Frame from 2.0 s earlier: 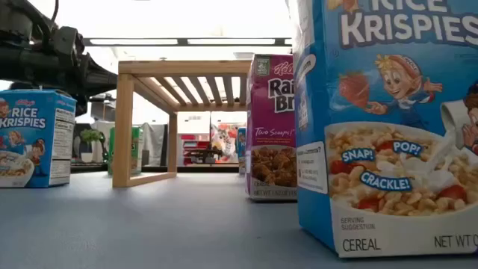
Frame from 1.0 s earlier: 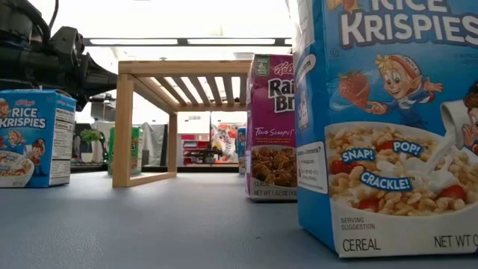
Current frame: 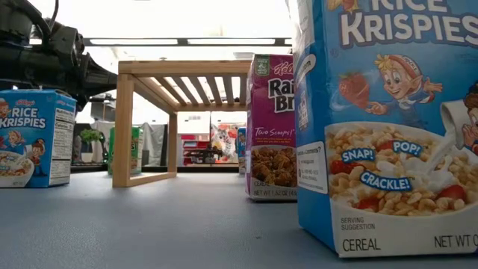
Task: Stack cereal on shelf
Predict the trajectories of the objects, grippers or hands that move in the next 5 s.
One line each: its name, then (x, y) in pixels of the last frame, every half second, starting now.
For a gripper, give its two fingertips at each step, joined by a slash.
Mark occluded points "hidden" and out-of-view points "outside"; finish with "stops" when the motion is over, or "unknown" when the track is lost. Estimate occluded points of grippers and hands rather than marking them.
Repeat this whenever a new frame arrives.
robot's right gripper: (382, 114)/(382, 114) (382, 114)/(382, 114) (382, 114)/(382, 114) (382, 114)/(382, 114) (381, 112)/(381, 112) (378, 89)/(378, 89) (373, 75)/(381, 77) (349, 94)/(367, 94) (342, 102)/(364, 101) (341, 108)/(361, 112) (345, 119)/(366, 121)

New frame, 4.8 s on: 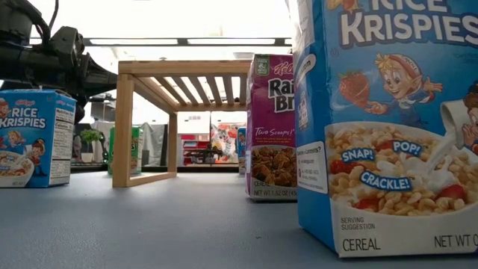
robot's right gripper: (344, 117)/(365, 120) (342, 118)/(363, 119) (342, 99)/(355, 97) (354, 121)/(357, 116) (360, 124)/(362, 122) (364, 134)/(366, 131) (366, 140)/(368, 138) (367, 127)/(369, 126) (350, 83)/(353, 83) (331, 48)/(332, 51) (321, 48)/(320, 52)

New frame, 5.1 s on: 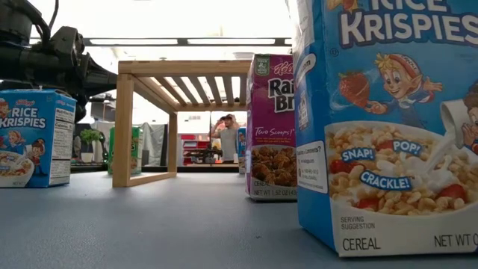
robot's right gripper: (318, 50)/(317, 53) (314, 53)/(312, 57) (315, 55)/(313, 59) (316, 56)/(315, 60) (317, 59)/(315, 61) (318, 59)/(315, 63) (312, 58)/(309, 61) (309, 55)/(305, 60) (312, 51)/(308, 56) (321, 4)/(319, 13) outside

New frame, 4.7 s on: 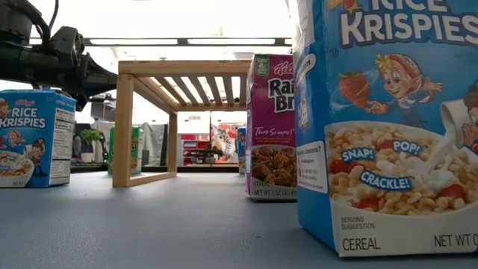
robot's left gripper: (127, 83)/(127, 83) (127, 83)/(127, 83) (127, 83)/(127, 83) (127, 83)/(127, 83) (125, 54)/(125, 54) (159, 19)/(159, 19) (194, 2)/(194, 1) (230, 31)/(225, 16) (252, 48)/(252, 26) (257, 65)/(261, 43) (257, 93)/(263, 79)

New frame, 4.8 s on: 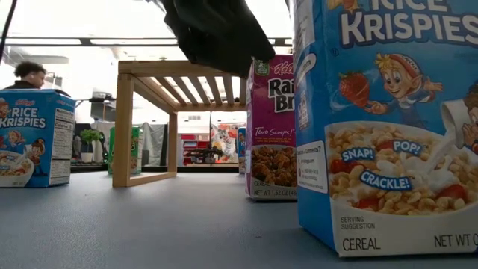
purple Raisin Bran cereal box: (291, 127) (289, 109) (286, 91) (286, 71) (294, 45) (303, 19) (311, 5) (314, 10) (315, 13) hidden hidden
robot's left gripper: (258, 80)/(263, 61) (257, 98)/(262, 88) (257, 95)/(259, 89) (255, 42)/(256, 29) outside outside outside outside outside outside outside
robot's right gripper: outside outside outside outside outside outside/(351, 1) outside/(343, 5) outside/(334, 13) outside/(327, 16) outside/(323, 17) outside/(319, 16)

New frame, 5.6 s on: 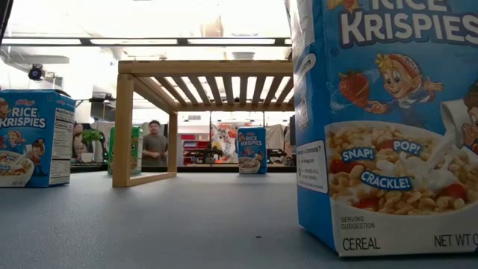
robot's right gripper: (328, 2)/(321, 13) (331, 2)/(325, 11) (358, 3)/(353, 12) (361, 5)/(355, 13) (345, 29)/(339, 36) (336, 51)/(330, 58) (334, 49)/(329, 55) (337, 58)/(333, 64) (338, 55)/(334, 61) (336, 60)/(332, 66) (335, 57)/(329, 66)

